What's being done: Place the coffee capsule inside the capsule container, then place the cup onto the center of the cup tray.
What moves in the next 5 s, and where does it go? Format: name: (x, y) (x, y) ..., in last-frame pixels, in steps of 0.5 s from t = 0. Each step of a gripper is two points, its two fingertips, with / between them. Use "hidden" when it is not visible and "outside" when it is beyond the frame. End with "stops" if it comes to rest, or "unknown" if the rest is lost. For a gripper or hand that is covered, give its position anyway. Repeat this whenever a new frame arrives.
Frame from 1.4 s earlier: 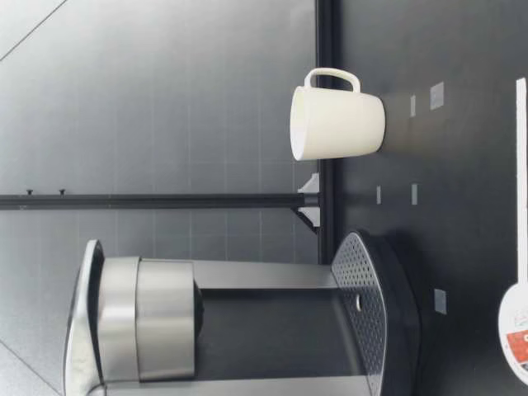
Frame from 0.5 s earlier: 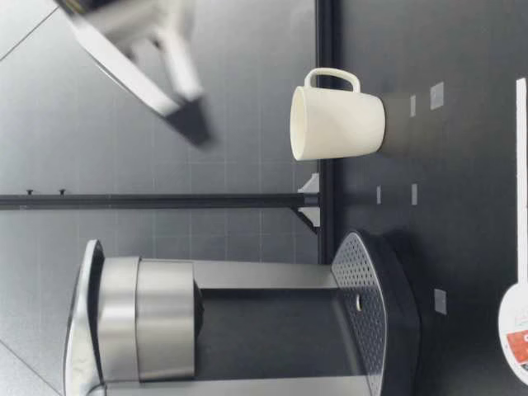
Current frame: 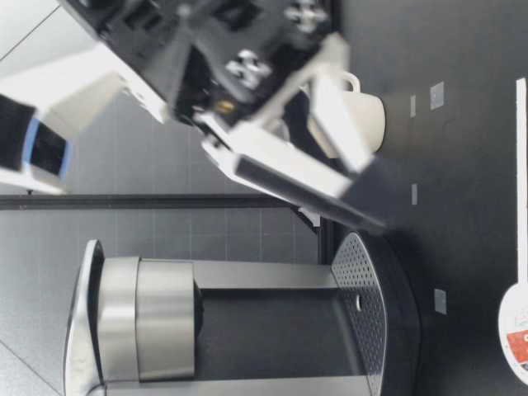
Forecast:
white coffee capsule: (518, 333) (518, 333) (518, 333) (518, 333) (518, 334) (519, 335) (456, 303) (351, 228) (259, 132) (217, 81) (222, 78)
right gripper: (398, 211)/(380, 226) (448, 241)/(422, 250) (498, 271)/(465, 274) (526, 303)/(501, 299) (526, 332)/(521, 322) (526, 342)/(526, 329) (453, 315)/(445, 301) (333, 237)/(323, 226) (237, 133)/(236, 124) (195, 78)/(198, 72) (201, 76)/(203, 70)
left gripper: outside outside outside outside outside outside outside outside (101, 314)/(97, 312) (120, 284)/(116, 282) (120, 283)/(116, 282)

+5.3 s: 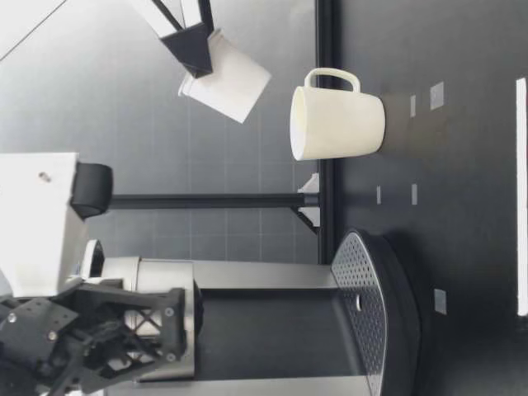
white coffee capsule: (225, 77) (229, 79) (233, 80) (232, 82) (231, 83) (222, 88) (148, 110) (78, 164) (36, 235) (68, 264) (90, 277)
silver coffee machine lid with handle: (102, 322) (90, 323) (77, 323) (68, 325) (61, 326) (48, 330) (40, 332) stops
right gripper: (204, 75)/(206, 69) (208, 77)/(210, 71) (211, 80)/(214, 73) (211, 81)/(213, 75) (209, 83)/(212, 76) (199, 88)/(202, 81) (121, 102)/(131, 93) (51, 160)/(64, 147) (13, 244)/(23, 226) (50, 275)/(56, 255) (76, 288)/(81, 268)
left gripper: (120, 283)/(116, 281) (75, 284)/(71, 282) (30, 284)/(25, 282) (18, 298)/(14, 295) (15, 315)/(11, 312) (8, 327)/(5, 323) outside outside outside outside outside

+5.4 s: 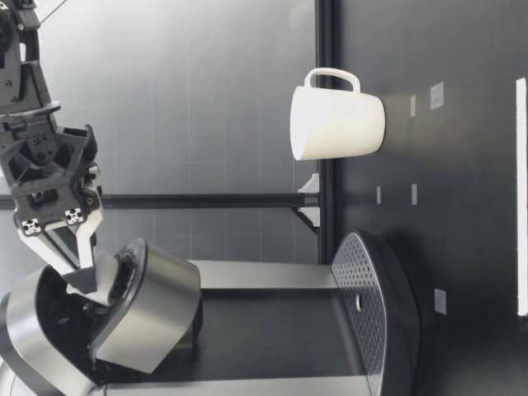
white coffee capsule: (99, 279) (103, 281) (108, 283) (112, 285) (111, 294) hidden hidden hidden hidden hidden hidden
silver coffee machine lid with handle: (40, 332) (40, 332) (40, 332) (40, 332) (47, 330) (67, 326) (83, 324) (99, 322) stops
right gripper: (89, 292)/(92, 272) outside outside outside outside outside outside outside (99, 98)/(102, 93) (150, 74)/(148, 73) (209, 63)/(200, 68)
left gripper: outside outside outside outside outside (13, 333)/(9, 330) (24, 340)/(19, 337) (54, 316)/(47, 312) (63, 336)/(57, 332) (63, 370)/(58, 365) outside

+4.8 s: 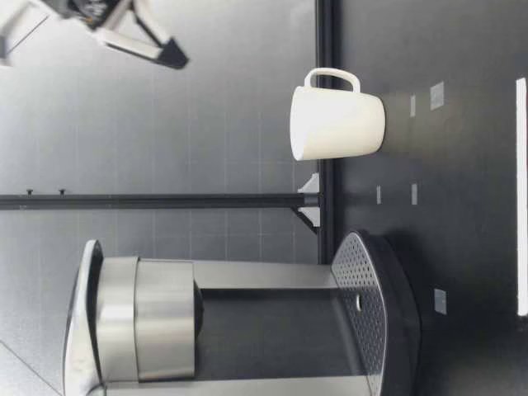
white mug: (337, 120) (337, 120) (337, 120) (337, 120) (337, 122) (337, 123) (286, 198) (278, 253) (292, 272) (309, 285) (314, 289)
right gripper: (185, 64)/(178, 67) (245, 60)/(232, 70) (297, 64)/(283, 72) (309, 76)/(294, 82) (310, 80)/(300, 84) (312, 84)/(306, 85) (267, 154)/(263, 153) (263, 211)/(259, 208) (277, 231)/(273, 228) (293, 244)/(289, 242) (276, 225)/(272, 223)

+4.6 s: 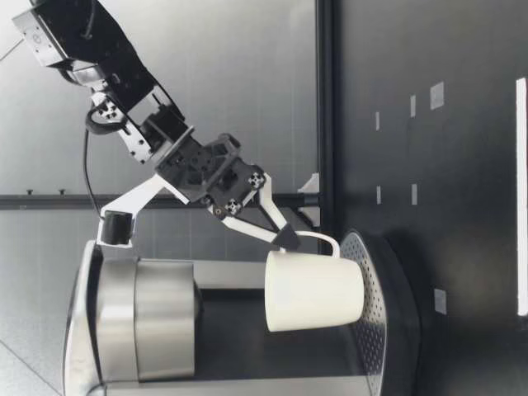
right gripper: (296, 247)/(292, 244) (271, 220)/(267, 218) (246, 194)/(241, 192) (187, 166)/(180, 167) (136, 143)/(127, 145) (127, 130)/(119, 132) (124, 128)/(116, 129) (118, 121)/(111, 123) (110, 113)/(102, 116) (110, 113)/(102, 115) (115, 111)/(107, 113)
left gripper: outside outside outside outside (49, 328)/(44, 323) (65, 322)/(61, 317) (66, 320)/(61, 315) (61, 311)/(55, 306) (57, 300)/(51, 294) (70, 296)/(64, 290) (71, 293)/(65, 288)

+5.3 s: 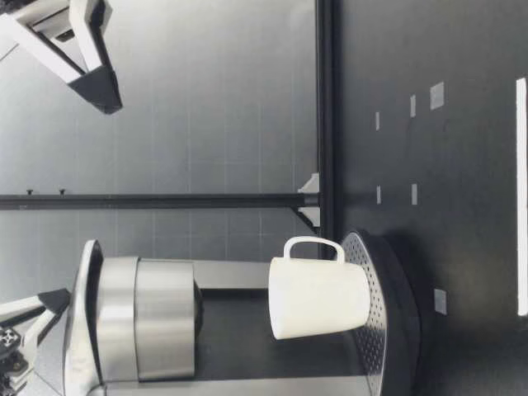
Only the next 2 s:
right gripper: (118, 110)/(110, 112) (120, 109)/(111, 111) (95, 105)/(87, 106) (84, 103)/(76, 104) (27, 68)/(19, 69)
left gripper: (71, 295)/(65, 290) (71, 295)/(65, 290) (16, 284)/(9, 279) outside outside

